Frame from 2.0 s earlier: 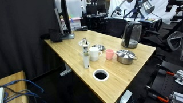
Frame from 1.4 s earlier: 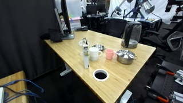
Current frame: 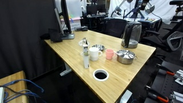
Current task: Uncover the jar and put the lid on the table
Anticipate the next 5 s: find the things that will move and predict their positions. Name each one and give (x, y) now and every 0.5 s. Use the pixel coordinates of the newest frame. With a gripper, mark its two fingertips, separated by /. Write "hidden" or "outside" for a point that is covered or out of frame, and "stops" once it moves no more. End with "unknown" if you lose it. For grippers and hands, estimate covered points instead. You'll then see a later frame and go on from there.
gripper: (143, 5)/(142, 9) (131, 6)/(129, 8) (109, 11)/(105, 14) (109, 11)/(105, 13) (105, 13)/(100, 16) (95, 20)/(90, 25) (91, 29)/(85, 34) (89, 32)/(84, 38) (88, 36)/(84, 41) stops

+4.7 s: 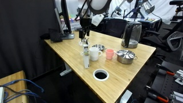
clear glass lid: (84, 43) (84, 43) (84, 43) (84, 43) (84, 42) (83, 34) (93, 30) (109, 39) (117, 54) (118, 65) (117, 71)
gripper: (87, 36)/(83, 42) (87, 36)/(82, 42) (86, 38)/(82, 43) (85, 40)/(83, 43) (85, 40)/(83, 42) (83, 31)/(81, 33) (94, 25)/(93, 27) (109, 35)/(109, 37) (117, 50)/(117, 53) (118, 61)/(118, 64) (116, 63)/(116, 67)

